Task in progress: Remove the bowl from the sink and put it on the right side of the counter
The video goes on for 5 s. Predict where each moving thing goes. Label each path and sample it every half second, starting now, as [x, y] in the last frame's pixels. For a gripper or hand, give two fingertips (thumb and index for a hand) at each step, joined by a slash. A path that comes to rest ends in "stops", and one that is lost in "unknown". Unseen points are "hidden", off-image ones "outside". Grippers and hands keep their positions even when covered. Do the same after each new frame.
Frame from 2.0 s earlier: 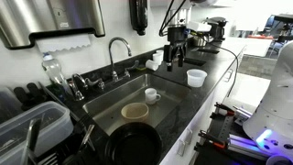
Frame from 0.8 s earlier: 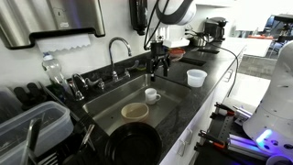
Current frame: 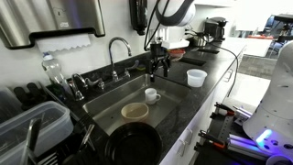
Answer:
gripper: [165, 76]/[153, 81] [163, 85]/[148, 89] [160, 95]/[144, 99] [160, 95]/[144, 99] [161, 103]/[145, 106] [157, 108]/[140, 109] [155, 110]/[139, 110] [155, 110]/[139, 110] [154, 111]/[138, 111] [151, 113]/[140, 114] [151, 115]/[140, 115]

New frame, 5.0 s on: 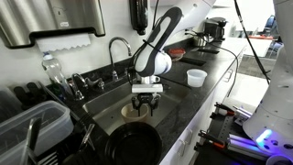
beige bowl: [135, 113] [133, 113] [131, 116] [130, 115] [130, 111] [135, 99] [148, 84] [155, 79] [158, 76] [161, 72] [170, 66]
green drink cup: hidden hidden hidden hidden hidden hidden hidden hidden hidden [271, 20] [281, 25]
gripper: [151, 115]/[140, 115] [146, 116]/[143, 116] [145, 116]/[144, 116] [145, 114]/[144, 115] [144, 109]/[143, 109] [149, 99]/[148, 99] [163, 83]/[162, 83] [168, 81]/[167, 80] [168, 81]/[167, 80] [172, 75]/[172, 75] [179, 70]/[178, 70]

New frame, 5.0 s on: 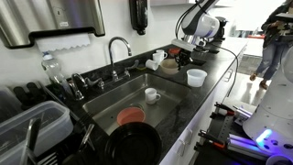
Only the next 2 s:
beige bowl: [170, 66] [174, 69] stops
green drink cup: [281, 25] [273, 26] [260, 29] [246, 30] [239, 31]
human hand on the left: outside [274, 49]/[275, 52] [244, 44]/[242, 46] [239, 45]/[237, 48] [219, 50]/[218, 53]
gripper: [179, 70]/[178, 70] [182, 72]/[182, 71] [184, 72]/[180, 69] [185, 70]/[177, 64] [179, 67]/[168, 61]

